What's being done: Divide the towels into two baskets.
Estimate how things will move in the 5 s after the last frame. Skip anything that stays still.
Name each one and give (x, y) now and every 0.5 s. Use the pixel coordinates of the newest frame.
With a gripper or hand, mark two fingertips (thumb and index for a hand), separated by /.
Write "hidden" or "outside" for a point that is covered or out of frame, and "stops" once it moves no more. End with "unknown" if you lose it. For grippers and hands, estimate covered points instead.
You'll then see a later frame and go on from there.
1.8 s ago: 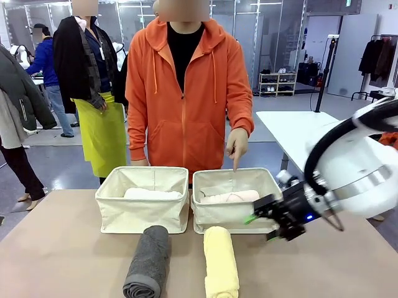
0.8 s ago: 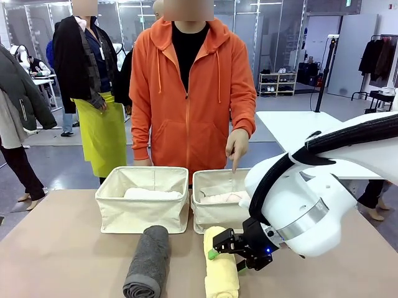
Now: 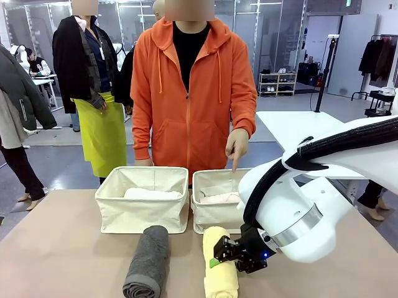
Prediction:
yellow rolled towel: (220, 264) (222, 258) (223, 251) (265, 251) (265, 245) (259, 226) (249, 207) (239, 187) (235, 183) (236, 190) (233, 198)
hand on the right: (227, 156)/(233, 173) (227, 156)/(233, 173) (226, 155)/(233, 172) (226, 155)/(233, 171) (226, 154)/(233, 171) (226, 154)/(233, 171) (227, 156)/(233, 171) (228, 158)/(233, 171) (229, 163)/(233, 174) (228, 171)/(232, 179) (228, 175)/(232, 182)
robot's right gripper: (224, 273)/(213, 267) (224, 271)/(213, 266) (230, 253)/(220, 255) (276, 247)/(271, 257) (275, 244)/(272, 255) (265, 217)/(264, 229) (250, 179)/(251, 189) (242, 172)/(243, 181) (242, 168)/(242, 185) (242, 166)/(243, 188) (243, 166)/(243, 188)

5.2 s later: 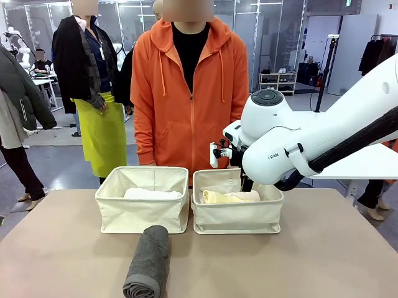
hand on the left: (155, 178)/(151, 185) (156, 177)/(152, 184) (157, 177)/(152, 184) (157, 176)/(152, 184) (157, 176)/(152, 183) (157, 176)/(153, 183) (161, 176)/(157, 183) (167, 176)/(162, 183) (172, 176)/(168, 183) (170, 176)/(166, 183) (157, 172)/(153, 179)
hand on the right: (228, 175)/(232, 183) (228, 175)/(232, 183) (228, 175)/(231, 183) (227, 175)/(231, 183) (226, 175)/(230, 183) (226, 175)/(230, 182) (227, 170)/(231, 175) (232, 161)/(236, 165) (240, 148)/(244, 162) (233, 151)/(239, 169) (231, 155)/(238, 170)
robot's left gripper: outside/(2, 222) outside/(2, 222) outside/(2, 222) outside/(2, 222) outside/(2, 222) outside/(2, 222) outside/(2, 222) outside/(2, 222) outside/(2, 222) outside/(2, 222) (11, 216)/(17, 224)
robot's right gripper: (243, 167)/(243, 188) (243, 167)/(243, 188) (243, 167)/(243, 188) (262, 160)/(258, 182) (327, 181)/(318, 187) (391, 207)/(389, 193) outside stops

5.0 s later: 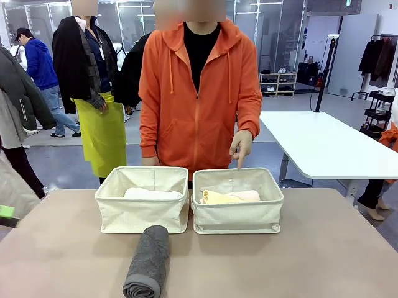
dark gray rolled towel: (148, 264) (148, 264) (148, 264) (149, 264) (152, 265) (156, 267) (156, 266) (154, 255) (139, 249) (135, 251) (175, 212)
hand on the left: (157, 172)/(153, 179) (145, 171)/(141, 178) (144, 172)/(140, 179) (147, 174)/(142, 181) stops
robot's left gripper: (11, 216)/(17, 224) (77, 212)/(72, 225) (130, 221)/(113, 235) (150, 240)/(127, 254) (165, 250)/(141, 265) (167, 262)/(153, 270) (166, 261)/(156, 267) (169, 242)/(159, 245) (147, 250)/(142, 244) (146, 250)/(142, 244) (174, 217)/(174, 207)

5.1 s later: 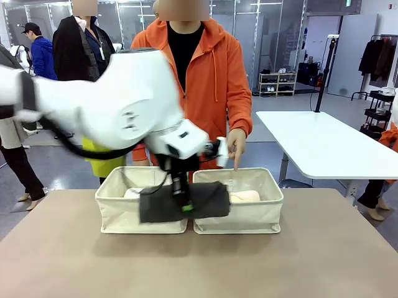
dark gray rolled towel: (185, 202) (220, 170) (232, 170) (233, 175) (231, 182) stops
hand on the right: (227, 153)/(235, 171) (228, 153)/(235, 171) (227, 156)/(233, 171) (223, 165)/(228, 176) (217, 175)/(221, 183) stops
robot's left gripper: (189, 207)/(189, 197) (221, 175)/(223, 168) (237, 172)/(236, 164) (236, 180)/(236, 168) (236, 184)/(235, 165) (237, 184)/(236, 162) (236, 185)/(235, 164) (236, 185)/(235, 164) (234, 182)/(231, 161) (222, 184)/(209, 171) (170, 180)/(156, 181)

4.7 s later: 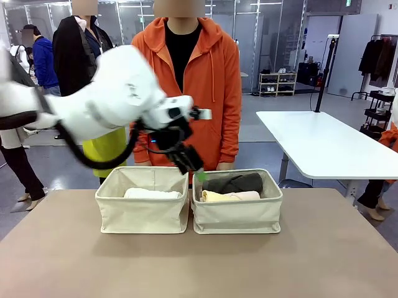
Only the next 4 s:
robot's left gripper: (204, 179)/(189, 171) (145, 185)/(136, 189) (96, 176)/(89, 187) (67, 170)/(61, 184) (40, 180)/(31, 196) (4, 184)/outside outside stops

